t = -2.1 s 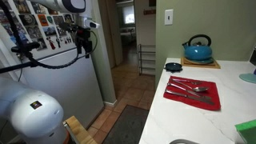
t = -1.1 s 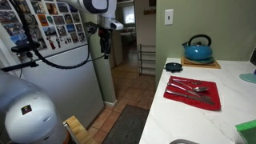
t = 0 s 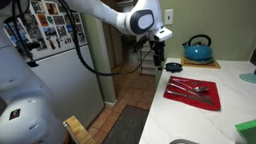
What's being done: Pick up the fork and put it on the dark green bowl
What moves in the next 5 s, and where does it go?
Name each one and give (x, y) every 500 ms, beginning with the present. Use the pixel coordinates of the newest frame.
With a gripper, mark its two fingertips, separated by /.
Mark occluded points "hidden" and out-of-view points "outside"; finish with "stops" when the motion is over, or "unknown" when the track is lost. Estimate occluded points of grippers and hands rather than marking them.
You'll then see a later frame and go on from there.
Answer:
silver fork: (188, 81) (188, 81) (188, 81) (188, 81) (188, 81) (188, 81) (188, 81) (188, 81) (188, 80) (188, 78) (185, 70)
gripper: (161, 70)/(163, 62) (166, 71)/(168, 63) (177, 74)/(178, 65) (185, 80)/(186, 71) (187, 82)/(188, 74) (188, 82)/(188, 75) (189, 83)/(189, 78) (189, 83)/(189, 79) (189, 83)/(188, 80) (190, 81)/(190, 80) (184, 68)/(184, 67)

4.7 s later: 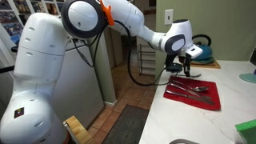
silver fork: (188, 75) (182, 66) (176, 58) (175, 61) (174, 63) (173, 64) (172, 66) stops
gripper: (188, 77)/(188, 76) (180, 62)/(179, 62) (177, 58)/(177, 57) (178, 60)/(178, 59) (175, 62)/(174, 62) (174, 65)/(173, 64) (173, 66)/(173, 65) (174, 67)/(173, 67) (174, 67)/(173, 67) (175, 67)/(172, 65) (177, 66)/(171, 60)

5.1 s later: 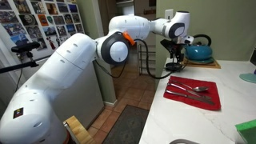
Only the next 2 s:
gripper: (178, 65)/(172, 59) (186, 63)/(180, 57) (189, 63)/(185, 56) (184, 59)/(180, 53) (175, 50)/(166, 47)

